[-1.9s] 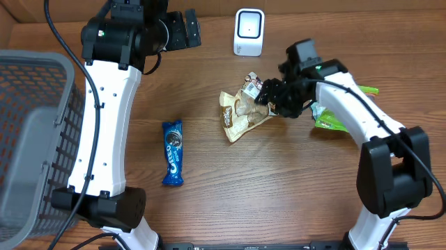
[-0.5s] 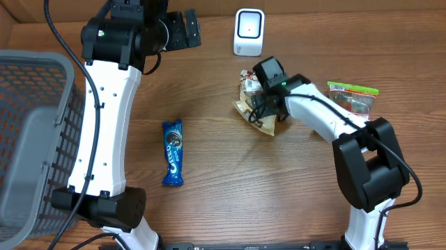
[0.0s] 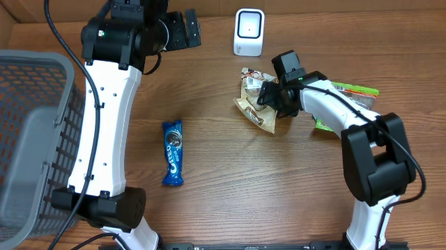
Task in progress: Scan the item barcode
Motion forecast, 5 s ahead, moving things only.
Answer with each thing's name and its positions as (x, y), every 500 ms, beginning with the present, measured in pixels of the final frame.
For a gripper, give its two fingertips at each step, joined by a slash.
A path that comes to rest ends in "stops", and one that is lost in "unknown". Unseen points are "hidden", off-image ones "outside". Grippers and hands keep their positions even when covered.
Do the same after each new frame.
beige and clear snack pouch: (259, 101) (259, 97) (284, 42) (288, 18) (278, 15) (277, 18) (275, 36) (273, 72) (283, 92) (284, 104) (284, 104)
robot's right gripper: (261, 100)/(281, 107) (266, 108)/(267, 108) (290, 71)/(291, 71) outside (284, 12)/(284, 12) (284, 13)/(284, 13) (287, 44)/(287, 44) (284, 90)/(284, 90) (292, 101)/(293, 101) (292, 116)/(292, 116) (292, 115)/(292, 115)

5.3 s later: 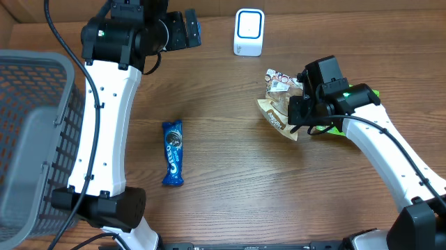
beige and clear snack pouch: (284, 104) (283, 106) (283, 116) (283, 119) stops
robot's left gripper: (157, 37)/(196, 28) (157, 37)/(196, 28) (157, 37)/(196, 28) (157, 37)/(196, 28) (157, 36)/(196, 28) (157, 37)/(196, 28) (158, 44)/(197, 36) (146, 57)/(185, 49) (132, 57)/(171, 48) stops
robot's right gripper: (292, 115)/(292, 115) (291, 116)/(291, 116) (280, 121)/(300, 123) (273, 113)/(293, 114) (268, 109)/(288, 109) (255, 105)/(273, 107) (213, 113)/(230, 115) (193, 139)/(212, 139) (195, 141)/(214, 141) (194, 146)/(213, 146) (193, 147)/(212, 148)

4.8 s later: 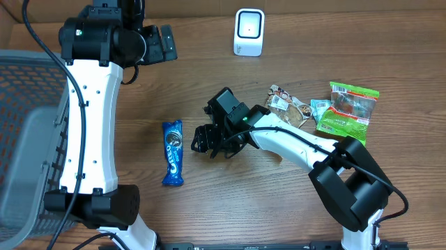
robot's right gripper: (192, 148)/(212, 148) (192, 148)/(211, 149) (192, 149)/(212, 149) (187, 146)/(212, 147) (188, 143)/(212, 143) (177, 145)/(199, 144) (173, 144)/(191, 141) (183, 148)/(192, 147) (201, 150)/(208, 150) (221, 144)/(227, 144) (220, 144)/(227, 145)

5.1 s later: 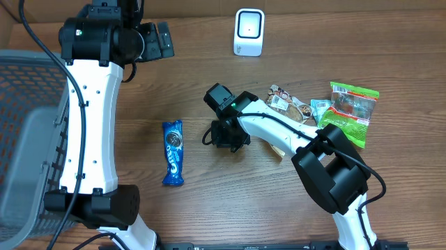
blue Oreo pack: (173, 153) (173, 153) (173, 153) (173, 153) (173, 153) (190, 142) (218, 124) (253, 75) (259, 58) (251, 38) (243, 25)
robot's right gripper: (220, 144)/(227, 145) (220, 144)/(227, 144) (218, 144)/(228, 144) (211, 143)/(222, 143) (174, 152)/(191, 150) (187, 162)/(188, 162) (218, 135)/(218, 135) (262, 70)/(262, 70) (260, 56)/(260, 56) (253, 35)/(253, 35) (237, 20)/(237, 20)

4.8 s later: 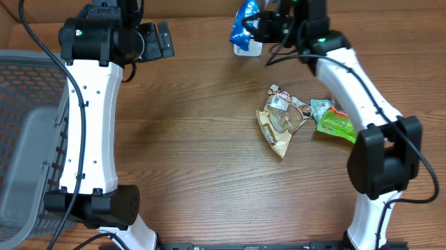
beige and clear snack pouch: (283, 119) (283, 119) (283, 119) (284, 120) (285, 121) (286, 122) (286, 124) (286, 124) (325, 108) (351, 107) (362, 106)
blue Oreo pack: (245, 24) (240, 26) (238, 38) (246, 66) (254, 93) (262, 121) (254, 124) (254, 124) (291, 107) (315, 104) (325, 103)
green and clear snack bag: (348, 113) (348, 113) (348, 113) (348, 113) (348, 113) (348, 113) (348, 113) (348, 113) (363, 120) (393, 127) (405, 129)
small light blue packet: (323, 110) (323, 110) (323, 110) (323, 110) (323, 110) (323, 110) (323, 110) (323, 110) hidden hidden (391, 108)
robot's right gripper: (243, 21)/(243, 21) (238, 31)/(238, 31) (238, 38)/(238, 38) (250, 62)/(250, 62) (250, 113)/(250, 113) (263, 125)/(272, 124) (252, 98)/(270, 97) (227, 127)/(242, 123) (281, 107)/(296, 108) (316, 103)/(332, 107) (316, 76)/(340, 85)

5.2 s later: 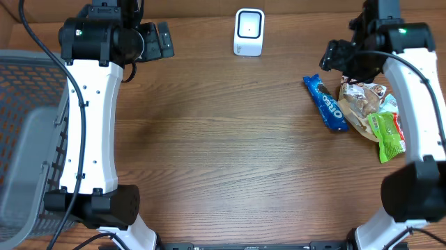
robot's left gripper: (127, 53)/(166, 44) (127, 53)/(166, 44) (127, 53)/(166, 44) (127, 53)/(166, 44) (127, 54)/(166, 44) (127, 54)/(166, 44) (127, 53)/(166, 44) (127, 53)/(166, 44) (127, 53)/(166, 44) (127, 55)/(166, 46) (100, 28)/(148, 21)
robot's right gripper: (321, 64)/(346, 73) (330, 58)/(360, 66) (325, 59)/(354, 67) (339, 58)/(379, 65) (354, 54)/(398, 63) (391, 32)/outside (357, 111)/(402, 111) (342, 136)/(381, 136) (337, 139)/(375, 140) stops

